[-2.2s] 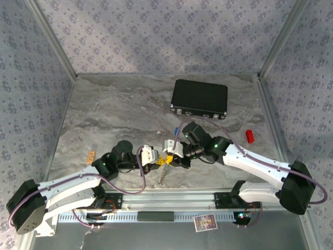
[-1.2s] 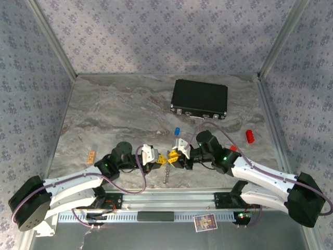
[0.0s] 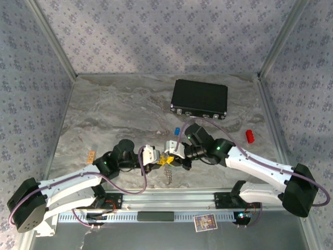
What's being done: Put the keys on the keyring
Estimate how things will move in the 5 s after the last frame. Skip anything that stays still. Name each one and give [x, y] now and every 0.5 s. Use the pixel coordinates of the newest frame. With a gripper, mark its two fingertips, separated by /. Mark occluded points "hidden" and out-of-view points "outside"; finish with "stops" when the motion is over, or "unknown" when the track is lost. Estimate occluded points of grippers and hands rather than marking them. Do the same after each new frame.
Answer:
robot's right gripper: [167, 162]/[167, 161] [169, 164]/[170, 157] [170, 160]/[170, 157] [172, 159]/[172, 159] [171, 162]/[172, 156] [170, 160]/[170, 160] [171, 160]/[171, 160] [169, 161]/[170, 157] [168, 160]/[168, 159] stops

